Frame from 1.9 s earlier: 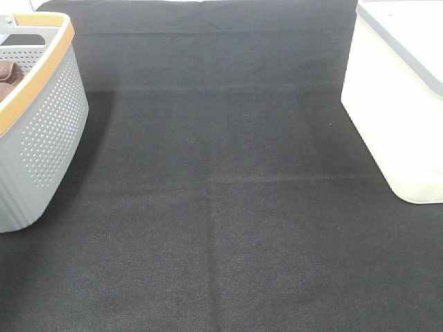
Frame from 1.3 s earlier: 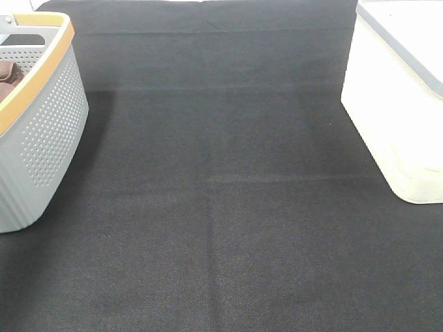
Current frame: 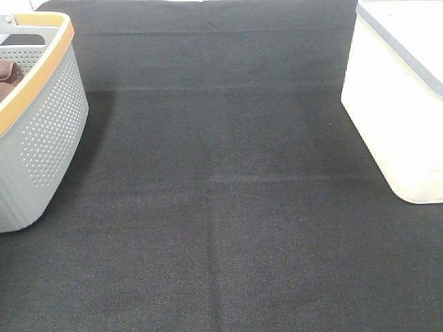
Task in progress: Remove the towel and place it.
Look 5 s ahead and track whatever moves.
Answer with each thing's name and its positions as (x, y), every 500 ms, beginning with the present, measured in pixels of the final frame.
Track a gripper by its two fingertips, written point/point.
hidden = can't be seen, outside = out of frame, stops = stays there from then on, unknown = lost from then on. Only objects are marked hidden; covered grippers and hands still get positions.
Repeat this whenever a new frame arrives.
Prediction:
brown towel: (4, 93) (4, 93) (4, 93) (4, 93) (4, 93) (4, 91) (5, 87) (8, 71) (19, 45) (87, 38) (179, 57)

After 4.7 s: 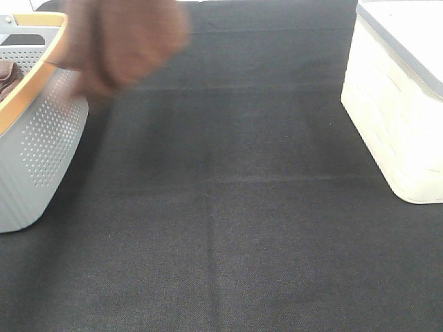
brown towel: (120, 40) (208, 65) (210, 62) (207, 73) (200, 75) (207, 76) (220, 75) (225, 76) stops
right gripper: outside outside (370, 118)/(372, 112) (341, 89)/(343, 84) (312, 61)/(314, 56) (284, 83)/(286, 79) (263, 93)/(264, 89) (260, 87)/(261, 84) (259, 92)/(260, 89) (258, 90)/(259, 87) (261, 89)/(263, 85)

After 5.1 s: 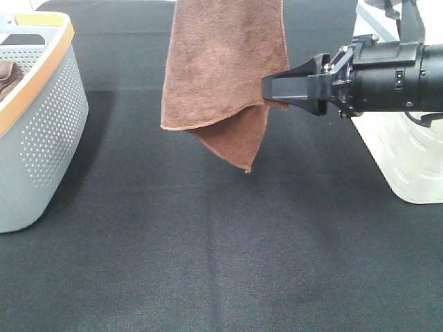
brown towel: (226, 75) (227, 75) (228, 75) (223, 75) (219, 75) (215, 69) (215, 47) (215, 60) (215, 89) (215, 117) (217, 143)
right gripper: (262, 89)/(263, 85) (265, 85)/(266, 82) (268, 90)/(269, 87) outside outside outside outside (293, 30)/(295, 27) (300, 79)/(303, 78) (307, 129)/(312, 129) (315, 171)/(321, 172)

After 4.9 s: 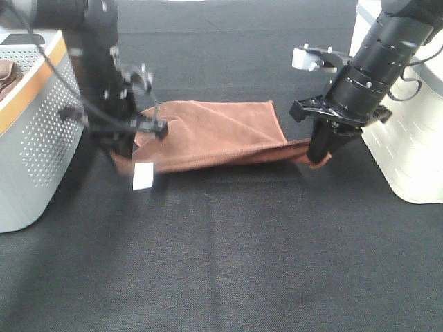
brown towel: (216, 137) (219, 161) (222, 183) (222, 193) (221, 201) stops
left gripper: (122, 156)/(128, 158) (126, 198)/(133, 200) (126, 233)/(137, 236) (106, 219)/(142, 231) (84, 193)/(137, 211) (49, 86)/(70, 91) outside outside outside outside outside
right gripper: (311, 161)/(317, 163) (326, 198)/(332, 199) (339, 230)/(349, 231) (342, 236)/(374, 234) (348, 229)/(397, 227) (378, 148)/(399, 156) outside outside outside outside outside

